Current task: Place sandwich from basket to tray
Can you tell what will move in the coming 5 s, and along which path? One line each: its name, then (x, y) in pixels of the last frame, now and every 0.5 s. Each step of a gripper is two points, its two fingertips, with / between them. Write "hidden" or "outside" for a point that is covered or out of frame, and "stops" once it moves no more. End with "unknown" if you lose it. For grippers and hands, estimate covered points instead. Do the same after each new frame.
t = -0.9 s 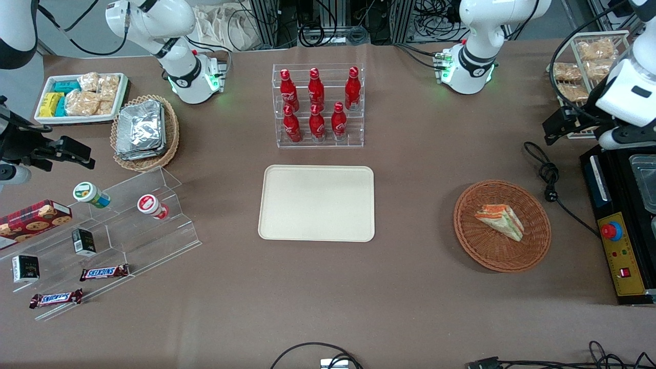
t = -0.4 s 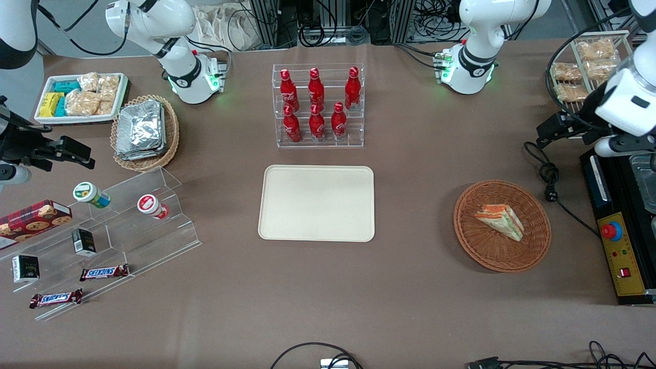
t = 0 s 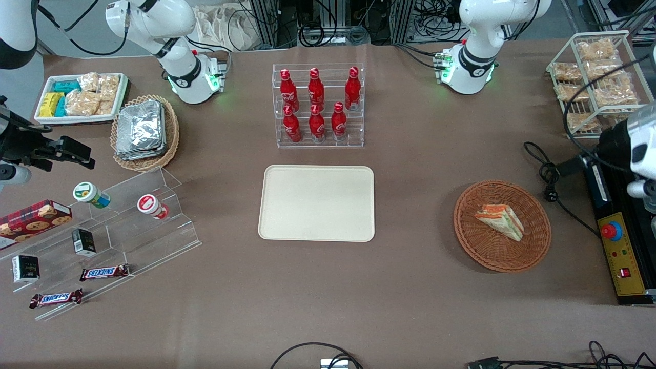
wrapped triangular sandwich: (500, 220) (500, 220) (500, 220) (500, 220) (500, 220) (508, 223) (513, 205) (457, 191) (384, 200) (354, 211) (346, 213)
gripper: (554, 171)/(584, 156) (537, 209)/(555, 186) (509, 223)/(522, 199) (497, 226)/(509, 205) (496, 221)/(501, 213) (502, 221)/(506, 217) (516, 199)/(523, 196) (457, 167)/(466, 166) (370, 176)/(377, 175) (348, 204)/(354, 204) (345, 205)/(350, 205)

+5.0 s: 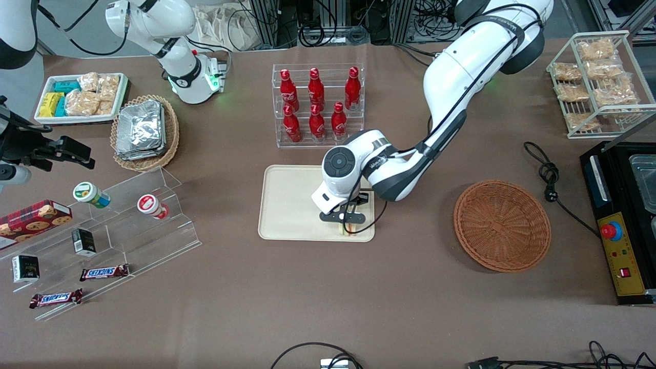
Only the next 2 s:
gripper: (345, 205)/(350, 205) (337, 205)/(357, 205) (356, 215)/(388, 210) (443, 210)/(482, 203) (530, 182)/(574, 178)

